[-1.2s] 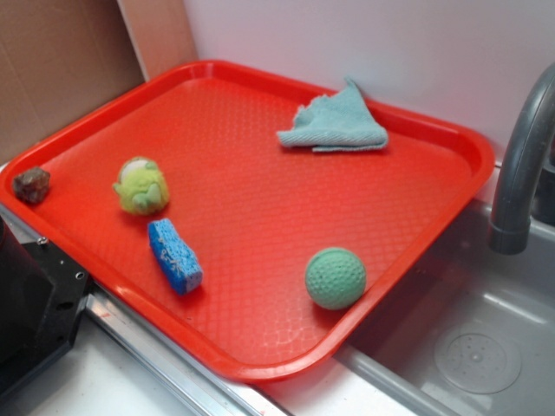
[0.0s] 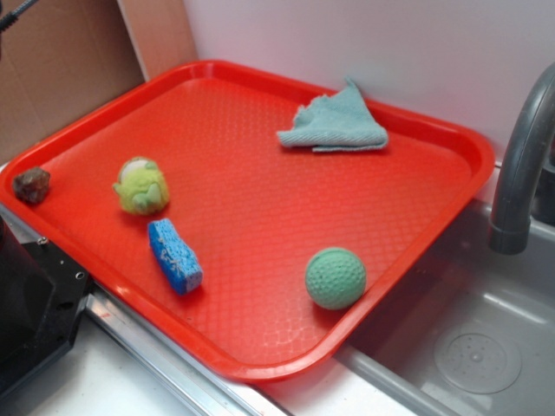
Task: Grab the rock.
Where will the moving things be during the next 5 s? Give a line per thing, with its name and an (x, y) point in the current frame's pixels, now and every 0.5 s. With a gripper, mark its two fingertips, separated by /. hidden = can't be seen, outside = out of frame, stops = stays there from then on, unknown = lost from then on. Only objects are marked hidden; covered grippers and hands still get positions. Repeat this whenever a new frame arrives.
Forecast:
black robot gripper: outside outside outside outside (11, 206)/(4, 181) (30, 206)/(20, 181) (42, 201)/(34, 182) (40, 193)/(34, 180) (32, 188)/(25, 176) (25, 190)/(15, 175) (49, 196)/(28, 179)

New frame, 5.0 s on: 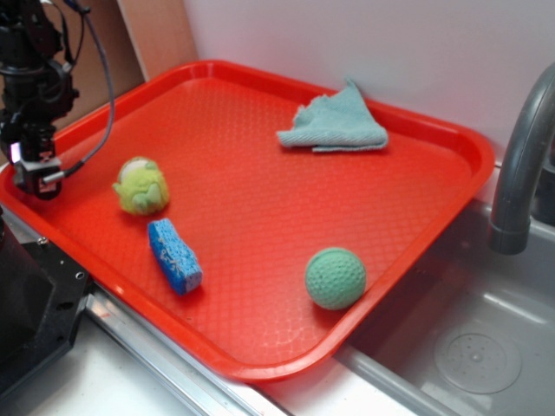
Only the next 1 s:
brown rock: (34, 179) (34, 115) (34, 50)
black robot gripper: (49, 196)/(28, 179) (48, 132)/(30, 112) (48, 69)/(31, 46)

